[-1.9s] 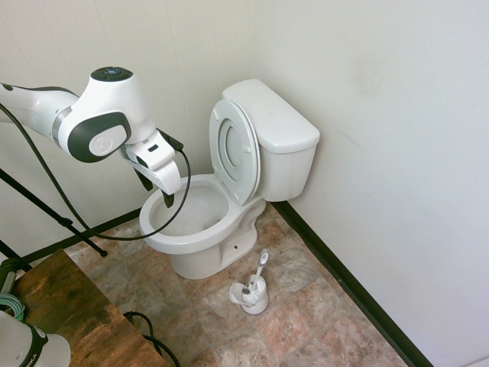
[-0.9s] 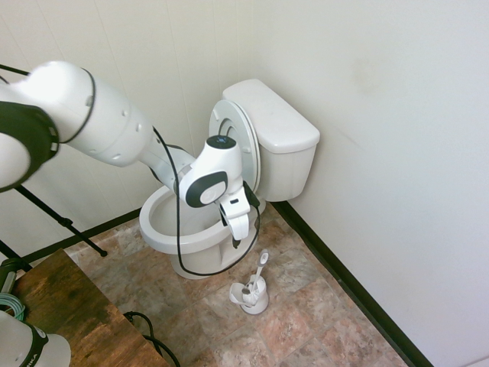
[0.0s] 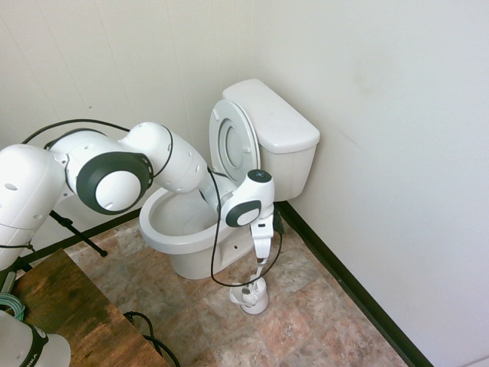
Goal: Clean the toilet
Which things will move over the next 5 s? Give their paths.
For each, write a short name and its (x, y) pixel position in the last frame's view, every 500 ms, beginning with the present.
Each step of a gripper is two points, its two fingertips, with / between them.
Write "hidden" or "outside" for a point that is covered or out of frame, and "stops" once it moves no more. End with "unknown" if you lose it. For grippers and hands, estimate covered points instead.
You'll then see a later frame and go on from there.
white toilet brush: (255, 280) (255, 280) (255, 280) (255, 280) (255, 282) (254, 283) (254, 284) (252, 282) (226, 253) (200, 224) (179, 198)
robot gripper: (261, 267)/(254, 242) (264, 269)/(261, 246) (266, 270)/(262, 251) (266, 266)/(263, 257) (263, 269)/(262, 262) (261, 273)/(260, 267) (259, 277)/(258, 272) (254, 278)/(253, 273) (223, 241)/(221, 236) (192, 203)/(189, 199) (166, 170)/(162, 167)

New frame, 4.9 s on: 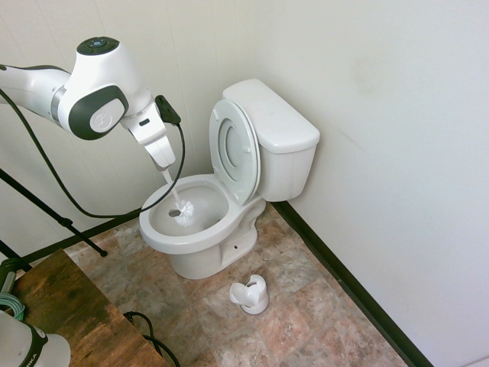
white toilet brush: (178, 198) (183, 194) (188, 190) (199, 187) (210, 193) (212, 200) (202, 200) (191, 202) (189, 216) (208, 213) (207, 201)
robot gripper: (165, 171)/(161, 167) (173, 169)/(169, 166) (181, 167)/(177, 164) (192, 164)/(189, 162) (204, 170)/(200, 168) (205, 175)/(202, 173) (191, 174)/(187, 172) (176, 180)/(173, 178) (173, 200)/(169, 197) (197, 198)/(194, 195) (198, 178)/(195, 175)

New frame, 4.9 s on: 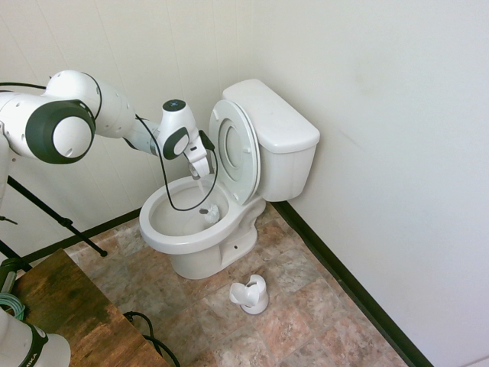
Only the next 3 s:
white toilet brush: (207, 203) (203, 191) (207, 188) (242, 226) (245, 250) (247, 271) (250, 281)
robot gripper: (199, 180)/(196, 177) (191, 166)/(188, 163) (194, 160)/(190, 158) (233, 204)/(230, 199) (241, 231)/(238, 227) (248, 255)/(246, 250) (252, 262)/(251, 258)

